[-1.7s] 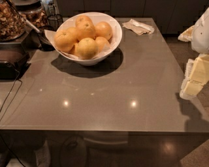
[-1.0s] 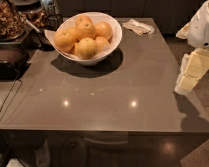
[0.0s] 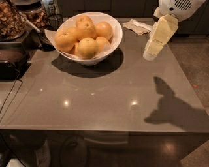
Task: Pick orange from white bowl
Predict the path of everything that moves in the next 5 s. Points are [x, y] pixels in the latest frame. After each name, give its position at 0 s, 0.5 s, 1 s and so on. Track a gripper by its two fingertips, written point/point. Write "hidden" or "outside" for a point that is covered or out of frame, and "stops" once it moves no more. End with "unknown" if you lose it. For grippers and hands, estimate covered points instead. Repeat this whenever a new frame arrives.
robot gripper: [148, 58]/[154, 15] [139, 48]/[147, 9] [130, 37]/[141, 4] [119, 30]/[132, 0] [110, 28]/[125, 0] [102, 25]/[117, 0] [89, 24]/[106, 0] [84, 25]/[102, 1] [77, 27]/[96, 3] [79, 29]/[97, 7] [80, 30]/[99, 11]

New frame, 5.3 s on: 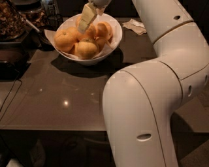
robot gripper: [81, 31]/[100, 14] [79, 33]/[98, 16] [79, 34]/[96, 19] [79, 35]/[95, 21] [79, 36]/[95, 22] [79, 38]/[95, 23] [78, 39]/[95, 25] [78, 40]/[95, 26] [79, 39]/[92, 26] [79, 39]/[92, 26] [80, 35]/[93, 23]

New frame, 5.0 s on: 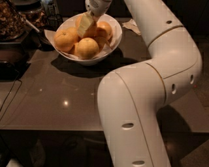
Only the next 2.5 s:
orange: [87, 28] [88, 20] [87, 17] [89, 14] [95, 17] [100, 21]
robot gripper: [80, 35]/[93, 23] [82, 27]/[93, 17] [82, 25]/[92, 14] [83, 22]/[94, 11] [88, 25]/[98, 13] [91, 28]/[102, 15]

